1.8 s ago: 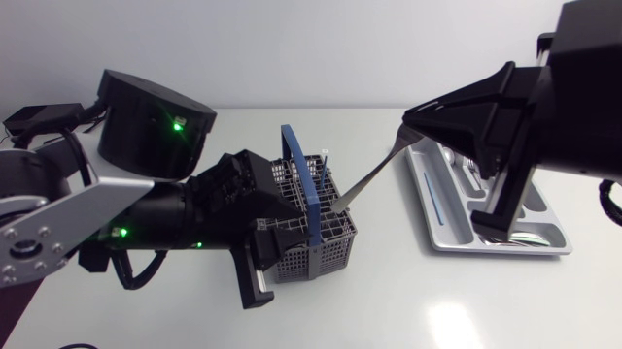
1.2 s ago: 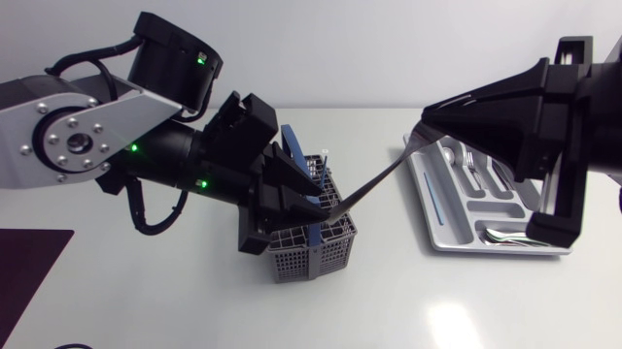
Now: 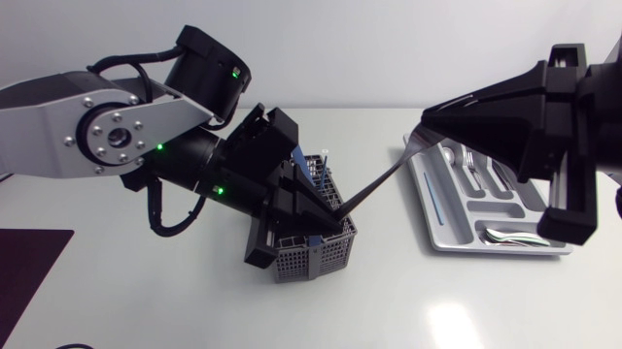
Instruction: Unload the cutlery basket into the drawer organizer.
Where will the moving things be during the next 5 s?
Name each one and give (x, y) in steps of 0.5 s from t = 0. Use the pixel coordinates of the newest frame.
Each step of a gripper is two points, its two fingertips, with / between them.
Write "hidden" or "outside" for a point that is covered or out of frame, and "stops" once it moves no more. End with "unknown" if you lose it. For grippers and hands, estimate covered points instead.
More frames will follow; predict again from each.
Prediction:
silver fork: (390, 171) (394, 145) (393, 112) (384, 69) (376, 64) (369, 67) (367, 64) (376, 68) (470, 93) (506, 125) (500, 144)
robot's left gripper: (340, 234)/(341, 243) (344, 236)/(344, 237) (346, 171)/(347, 171) (345, 148)/(345, 148) (339, 153)/(339, 153) (339, 149)/(339, 149) (340, 148)/(340, 148) (334, 142)/(346, 151) (277, 97)/(312, 120) (248, 118)/(283, 144) (237, 130)/(272, 156)
robot's right gripper: (419, 118)/(419, 118) (425, 107)/(429, 100) (453, 60)/(486, 44) (396, 71)/(426, 74) (366, 60)/(394, 64) (357, 65)/(378, 68) (359, 65)/(361, 66) (365, 65)/(366, 65) (476, 76)/(477, 76) (505, 122)/(506, 122) (494, 145)/(494, 145)

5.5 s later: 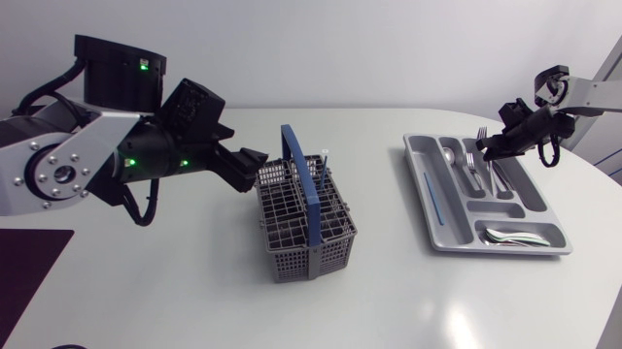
silver fork: (488, 160) (484, 165) (475, 169) (475, 169) (475, 169) (475, 169) hidden hidden hidden hidden hidden
robot's left gripper: (234, 139)/(269, 166) (228, 146)/(263, 174) (211, 157)/(244, 181) (229, 186)/(257, 206) (245, 167)/(271, 185) (228, 150)/(255, 169) (207, 149)/(238, 176) (213, 169)/(244, 201) (216, 169)/(247, 203) stops
robot's right gripper: (484, 162)/(484, 162) (479, 164)/(483, 164) (445, 137)/(468, 132) (369, 205)/(389, 191) (342, 228)/(361, 208) (343, 194)/(365, 174) (332, 187)/(351, 168) (330, 185)/(343, 171) (330, 189)/(339, 179) (330, 189)/(338, 180) (328, 189)/(334, 181)

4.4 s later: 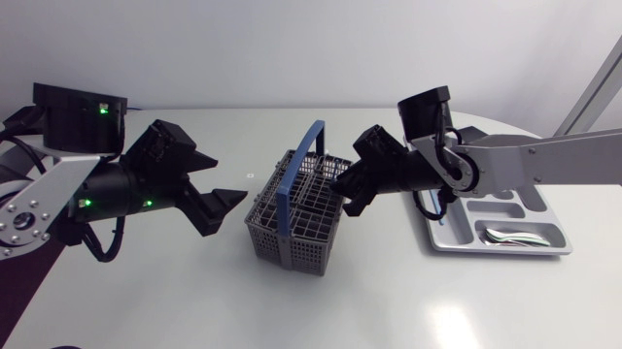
blue chopstick: (330, 192) (330, 192) (330, 192) (329, 192) (343, 162) (415, 139) (454, 170) (449, 200) (442, 207) stops
robot's left gripper: (218, 170)/(248, 204) (218, 170)/(248, 204) (219, 170)/(249, 205) (221, 171)/(251, 206) (225, 173)/(254, 209) (223, 173)/(252, 211) (221, 180)/(250, 220) (221, 184)/(250, 224) (219, 206)/(245, 248) (234, 218)/(257, 259) (236, 203)/(259, 239)
robot's right gripper: (330, 189)/(338, 180) (328, 189)/(334, 181) (324, 188)/(329, 183) (325, 186)/(325, 185) (334, 157)/(334, 157) (421, 107)/(421, 107) (458, 161)/(459, 161) (439, 190)/(439, 190) (426, 167)/(442, 165) (358, 159)/(378, 155) (350, 165)/(370, 159)

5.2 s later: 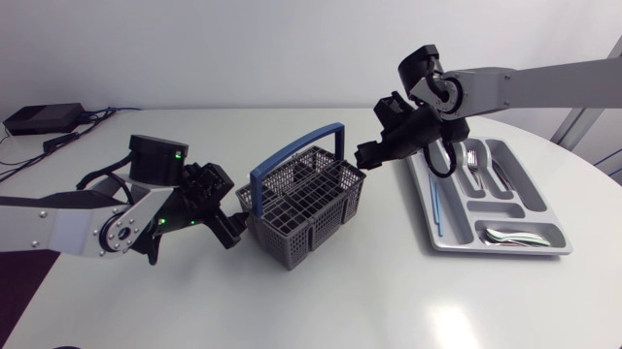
grey cutlery basket with blue handle: (301, 201) (297, 193) (296, 190) stops
robot's left gripper: (226, 190)/(251, 222) (216, 172)/(241, 199) (214, 159)/(239, 184) (213, 157)/(238, 183) (212, 157)/(238, 181) (211, 157)/(237, 182) (156, 119)/(194, 143) (97, 89)/(155, 116) (70, 114)/(137, 138) (65, 166)/(129, 180) (80, 214)/(135, 218)
robot's right gripper: (354, 170)/(375, 164) (354, 187)/(376, 178) (352, 188)/(374, 179) (351, 189)/(374, 180) (351, 194)/(375, 184) (357, 191)/(382, 180) (380, 174)/(417, 159) (441, 159)/(487, 144) (495, 161)/(554, 146) (506, 179)/(570, 163) (500, 202)/(562, 196)

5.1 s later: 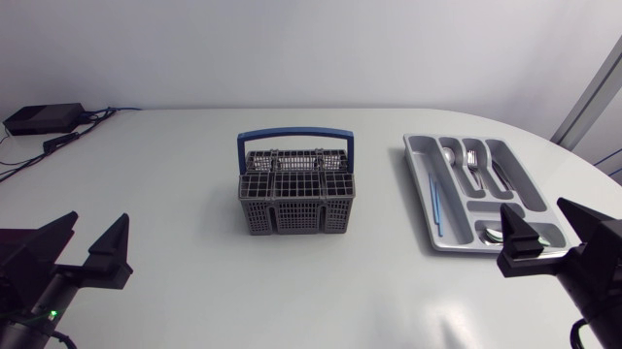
robot's right gripper: (497, 207)/(558, 202) (490, 216)/(546, 216) stops

